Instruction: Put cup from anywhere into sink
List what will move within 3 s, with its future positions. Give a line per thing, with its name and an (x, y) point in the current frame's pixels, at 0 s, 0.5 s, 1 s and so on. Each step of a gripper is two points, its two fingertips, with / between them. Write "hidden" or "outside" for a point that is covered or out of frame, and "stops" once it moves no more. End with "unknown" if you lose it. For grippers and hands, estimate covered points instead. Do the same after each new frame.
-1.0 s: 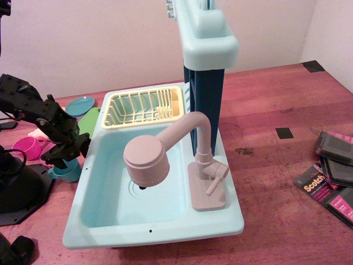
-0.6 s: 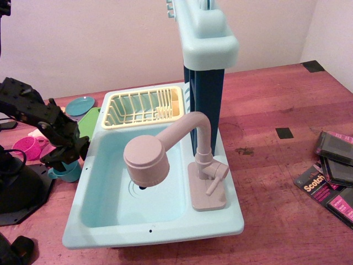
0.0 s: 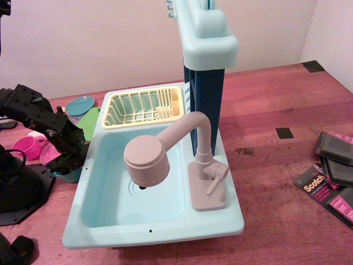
teal plastic cup: (68, 171) (66, 168) (63, 143) (68, 114) (102, 103) (95, 129) (117, 144)
black robot gripper: (67, 173)/(84, 165) (73, 165)/(80, 164) (71, 140)/(79, 138) (77, 112)/(86, 109) (110, 100)/(119, 99) (104, 130)/(114, 130) (126, 145)/(136, 144)

